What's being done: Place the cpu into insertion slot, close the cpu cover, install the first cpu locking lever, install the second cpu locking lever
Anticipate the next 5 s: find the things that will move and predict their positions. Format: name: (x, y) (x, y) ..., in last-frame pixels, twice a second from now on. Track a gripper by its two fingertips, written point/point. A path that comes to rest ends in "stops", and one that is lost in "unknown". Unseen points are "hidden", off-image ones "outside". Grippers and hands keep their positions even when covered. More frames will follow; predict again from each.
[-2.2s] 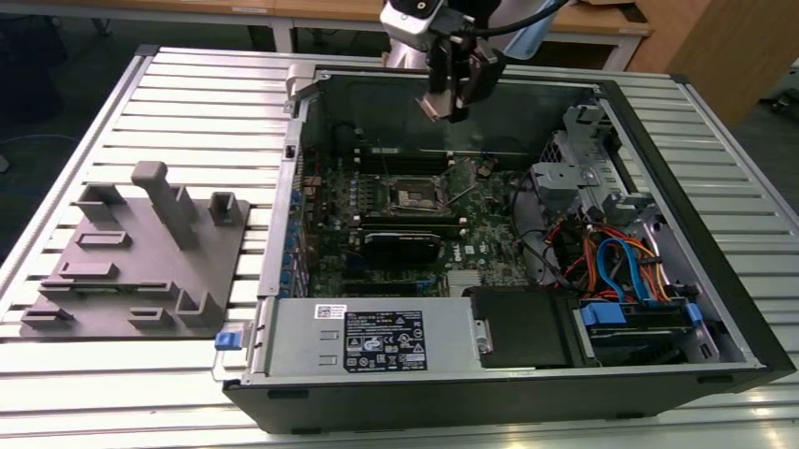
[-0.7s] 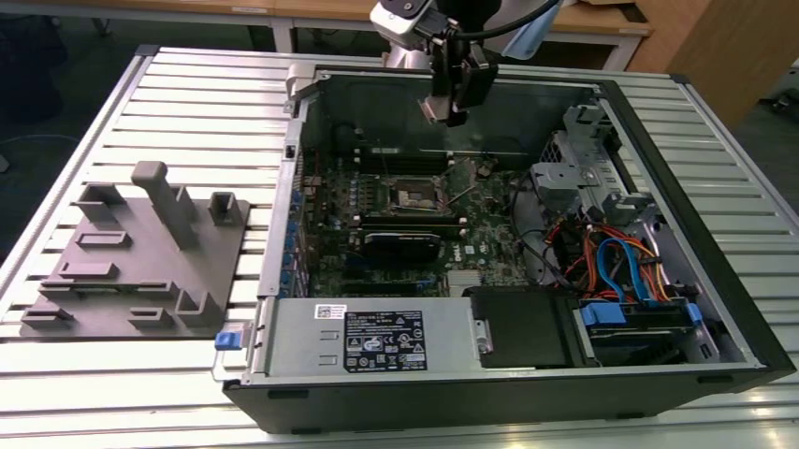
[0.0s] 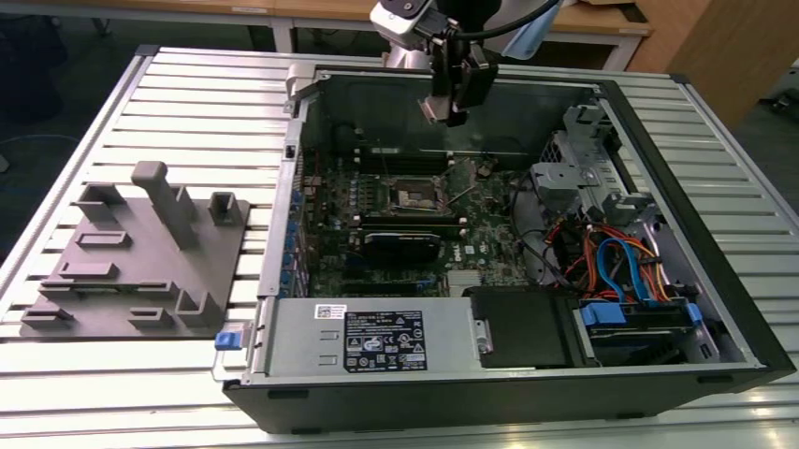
gripper: (450, 135)/(438, 111) (450, 136)/(438, 111) (449, 137)/(439, 113) (448, 139)/(440, 114) (448, 140)/(440, 115) (448, 140)/(440, 115) (448, 140)/(440, 115) (446, 144)/(440, 119) (442, 148)/(438, 123) stops

